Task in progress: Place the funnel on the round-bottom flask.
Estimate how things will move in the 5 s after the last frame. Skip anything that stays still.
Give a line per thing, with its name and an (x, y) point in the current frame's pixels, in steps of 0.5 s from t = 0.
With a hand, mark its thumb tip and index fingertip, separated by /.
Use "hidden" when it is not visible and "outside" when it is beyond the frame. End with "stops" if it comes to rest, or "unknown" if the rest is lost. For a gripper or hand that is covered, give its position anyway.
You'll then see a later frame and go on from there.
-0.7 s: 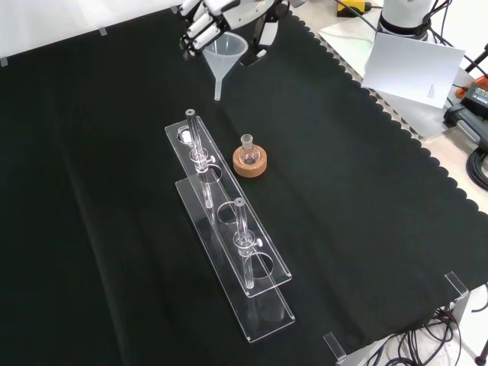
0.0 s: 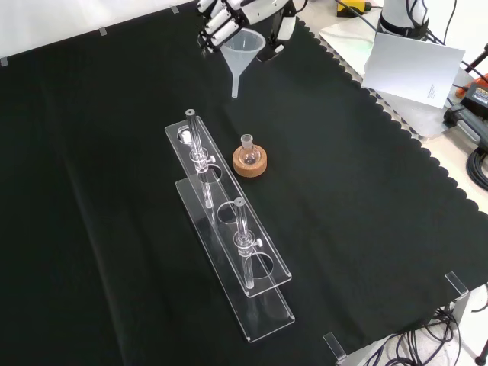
translucent plastic funnel: (241, 56) (251, 71) (259, 82) (259, 85) (256, 89) (252, 103) (248, 116) (248, 120) (248, 123) stops
white five-fingered robot hand: (262, 58)/(208, 51) (273, 72)/(221, 70) (281, 83)/(230, 84) (281, 87)/(230, 89) (278, 90)/(227, 93) (273, 102)/(223, 107) (268, 114)/(219, 120) (268, 118)/(220, 124) (269, 121)/(221, 128) stops

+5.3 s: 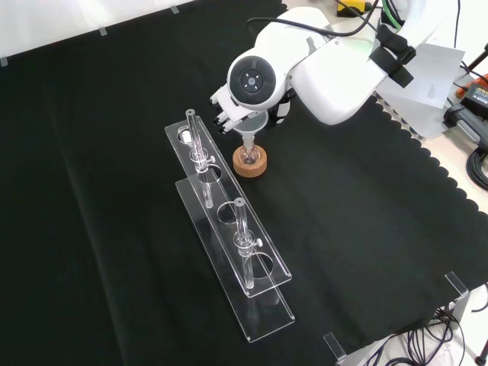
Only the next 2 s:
robot's hand: (242, 128) (242, 130) (239, 125) (240, 122) (243, 117)

